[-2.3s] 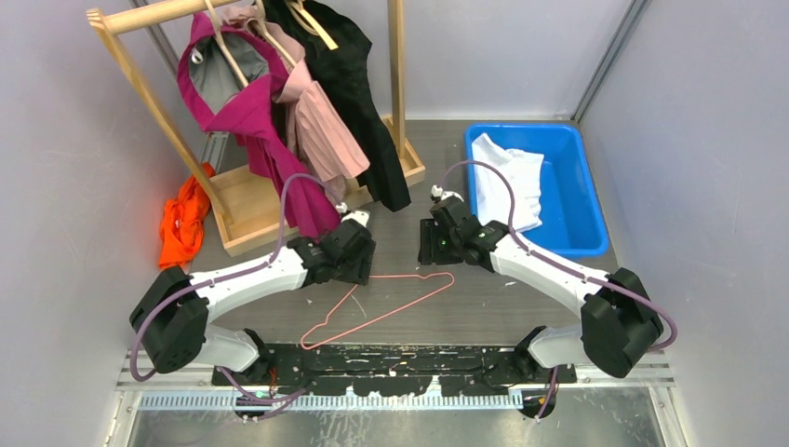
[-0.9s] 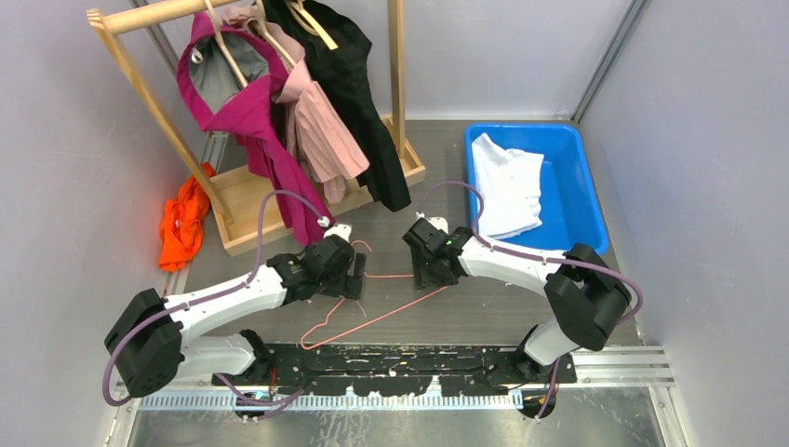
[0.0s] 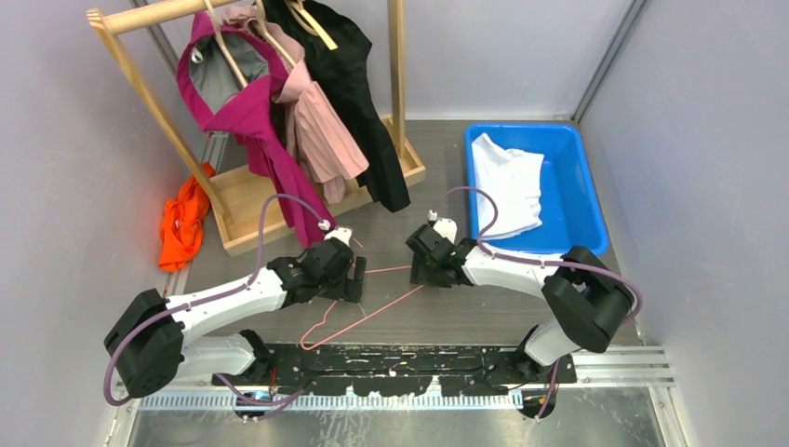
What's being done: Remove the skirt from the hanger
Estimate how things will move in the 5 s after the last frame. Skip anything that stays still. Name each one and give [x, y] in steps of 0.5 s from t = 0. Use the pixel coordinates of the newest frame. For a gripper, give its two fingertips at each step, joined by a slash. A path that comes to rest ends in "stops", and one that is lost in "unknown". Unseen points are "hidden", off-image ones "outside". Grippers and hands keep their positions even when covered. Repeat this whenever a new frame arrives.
pink wire hanger: [369, 295] [357, 288] [345, 281] [339, 278] [334, 275] [325, 274] [315, 275] [312, 275] [313, 275] [330, 277] [355, 279]
robot's left gripper: [327, 285]/[359, 291] [322, 287]/[355, 292] [317, 287]/[350, 292] [317, 287]/[350, 292] [315, 284]/[348, 288] [308, 285]/[342, 288] [300, 287]/[334, 289] [304, 288]/[338, 290] [314, 291]/[341, 293] [350, 290]/[355, 290] [377, 286]/[378, 286]
robot's right gripper: [415, 279]/[433, 281] [409, 253]/[426, 255] [391, 233]/[407, 236] [381, 242]/[396, 245] [367, 239]/[380, 243] [348, 236]/[359, 241] [339, 240]/[346, 242] [364, 242]/[374, 244] [397, 252]/[408, 252] [406, 250]/[418, 250] [408, 251]/[420, 251]

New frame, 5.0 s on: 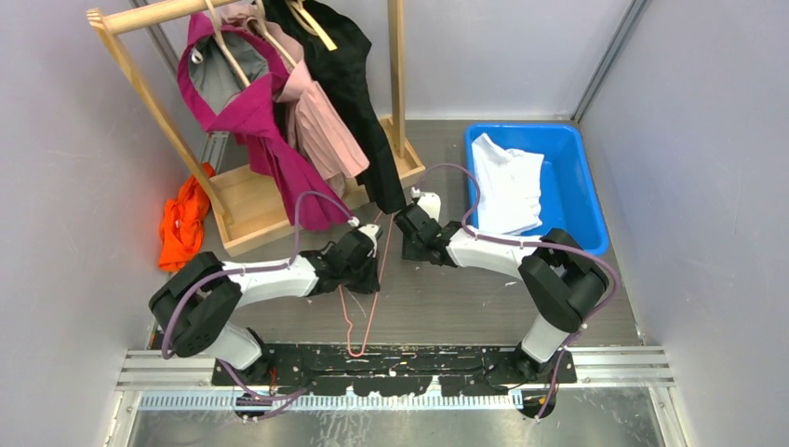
robot's left gripper: [377, 287]/[378, 287] [367, 281]/[368, 281] [337, 271]/[359, 272] [324, 278]/[346, 274] [338, 277]/[347, 274] [349, 270]/[350, 270] [340, 268]/[341, 268] [335, 271]/[339, 270] [325, 281]/[336, 278] [321, 285]/[332, 283] [317, 285]/[327, 283]
robot's right gripper: [408, 251]/[420, 251] [397, 252]/[410, 252] [390, 255]/[403, 255] [390, 256]/[403, 255] [390, 256]/[404, 256] [396, 260]/[410, 259] [396, 253]/[410, 252] [377, 239]/[392, 238] [371, 251]/[386, 250] [360, 239]/[375, 239] [365, 238]/[377, 239]

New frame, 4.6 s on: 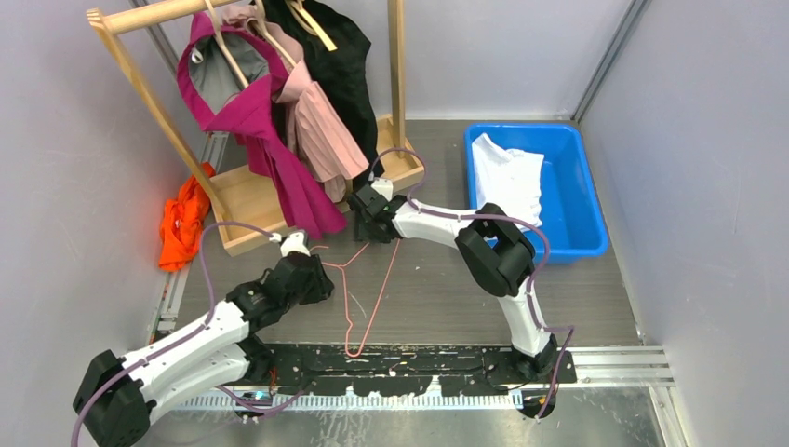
pink wire hanger: [362, 279] [365, 279] [375, 279] [388, 279] [418, 279] [424, 276] [429, 272] [430, 272] [431, 271] [433, 264] [438, 252]
robot's left gripper: [320, 286]/[331, 284] [315, 285]/[325, 283] [315, 287]/[325, 286] [315, 292]/[325, 290] [318, 285]/[328, 283] [336, 278]/[345, 277] [352, 269]/[362, 268] [363, 266]/[377, 265] [371, 271]/[385, 270] [373, 271]/[385, 270] [377, 270]/[389, 269]
robot's right gripper: [361, 239]/[375, 240] [367, 239]/[379, 240] [381, 242]/[385, 243] [384, 244]/[384, 244] [415, 240]/[415, 240] [423, 235]/[423, 235] [424, 224]/[424, 224] [423, 230]/[427, 230] [428, 241]/[433, 242] [422, 241]/[427, 242] [418, 239]/[430, 240]

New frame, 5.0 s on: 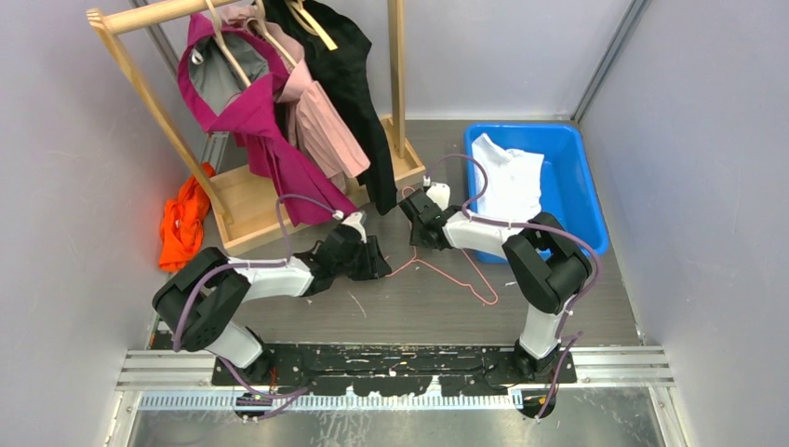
robot's left gripper: [378, 270]/[389, 269] [378, 270]/[389, 269] [376, 271]/[387, 270] [375, 272]/[386, 271] [373, 267]/[385, 267] [366, 271]/[378, 270] [368, 276]/[380, 275] [371, 276]/[382, 276] [369, 276]/[380, 276] [366, 271]/[377, 270] [359, 271]/[371, 271]
robot's right gripper: [419, 240]/[431, 241] [418, 245]/[431, 246] [412, 247]/[425, 247] [410, 249]/[419, 249] [415, 259]/[421, 259] [415, 264]/[415, 264] [413, 259]/[413, 259] [408, 262]/[420, 261] [405, 262]/[417, 260] [407, 261]/[418, 260] [411, 261]/[411, 261]

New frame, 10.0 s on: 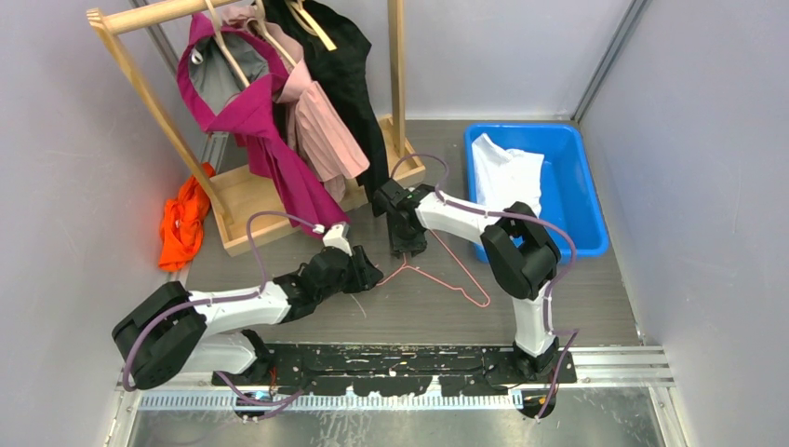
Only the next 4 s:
robot's right gripper: [400, 256]/[412, 255] [404, 257]/[408, 256] [408, 256]/[408, 256] [418, 250]/[418, 250] [417, 246]/[417, 246] [407, 251]/[422, 249] [410, 261]/[423, 259] stops

